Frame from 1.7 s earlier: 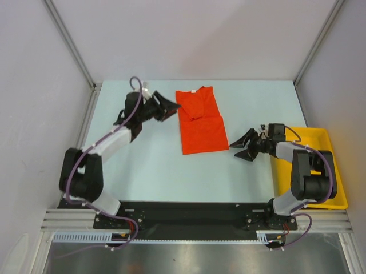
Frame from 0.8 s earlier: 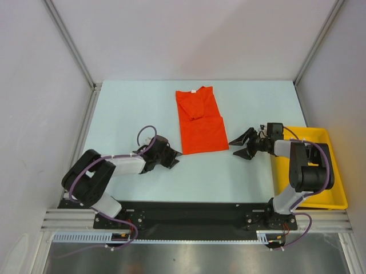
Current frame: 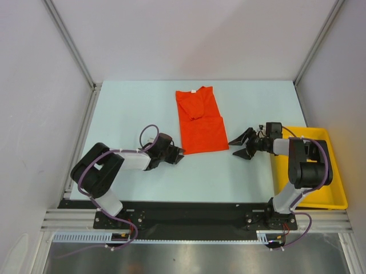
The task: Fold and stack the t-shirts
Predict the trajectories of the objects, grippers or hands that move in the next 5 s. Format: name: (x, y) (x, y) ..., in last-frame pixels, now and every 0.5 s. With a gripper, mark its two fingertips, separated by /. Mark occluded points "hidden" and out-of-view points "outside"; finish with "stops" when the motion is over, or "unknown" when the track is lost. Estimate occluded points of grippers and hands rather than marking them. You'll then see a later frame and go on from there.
red-orange t-shirt: (201, 121) (201, 121) (201, 121) (201, 121) (201, 121) (199, 127) (197, 147) (196, 142) (196, 135) (196, 132) (196, 131)
robot's left gripper: (183, 155)/(184, 151) (183, 154)/(184, 152) (183, 154)/(183, 154) (183, 153)/(183, 153) (184, 153)/(184, 153) (179, 158)/(179, 158) (171, 182)/(171, 182) (172, 155)/(172, 155) (175, 117)/(175, 117) (176, 113)/(176, 113) (176, 111)/(176, 111)
robot's right gripper: (229, 144)/(233, 153) (226, 145)/(230, 154) (227, 142)/(230, 149) (226, 144)/(229, 150) (227, 147)/(227, 147) (223, 154)/(223, 154) (221, 177)/(221, 177) (215, 157)/(215, 157) (211, 123)/(211, 123) (215, 118)/(215, 118) (215, 116)/(215, 116)

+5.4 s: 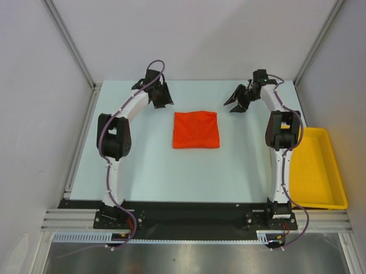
red-orange t-shirt: (196, 130) (196, 130) (196, 130) (196, 130) (196, 130) (196, 130) (196, 130) (203, 125) (217, 119) (241, 108) (253, 104)
robot's left gripper: (165, 106)/(172, 103) (181, 113)/(183, 113) (186, 118)/(186, 118) (181, 112)/(182, 111) (162, 101)/(166, 100) (159, 136)/(162, 135) (153, 139)/(158, 138) (152, 140)/(156, 139) (152, 153)/(157, 152) (153, 156)/(157, 156) (153, 158)/(157, 159)
robot's right gripper: (224, 106)/(230, 112) (201, 114)/(201, 115) (203, 115)/(203, 116) (215, 109)/(216, 111) (228, 109)/(235, 116) (215, 116)/(223, 120) (212, 119)/(217, 122) (216, 123)/(216, 123) (235, 112)/(235, 112) (258, 99)/(258, 99) (270, 96)/(270, 96)

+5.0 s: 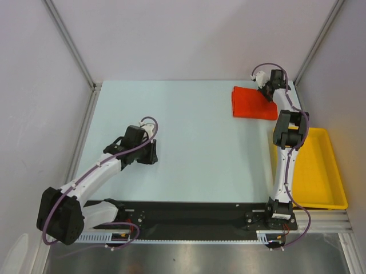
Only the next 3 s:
red-orange t-shirt: (254, 103) (268, 99) (276, 96) (279, 95) stops
robot's left gripper: (153, 159)/(157, 159) (152, 160)/(156, 161) (151, 160)/(155, 161) (150, 160)/(154, 160) (149, 156)/(153, 156) (150, 155)/(156, 153) (158, 168)/(165, 164)
robot's right gripper: (270, 97)/(270, 97) (290, 90)/(290, 90) (288, 87)/(288, 87) (296, 85)/(296, 85) (291, 84)/(307, 77) (232, 74)/(252, 72) (226, 155)/(237, 163)

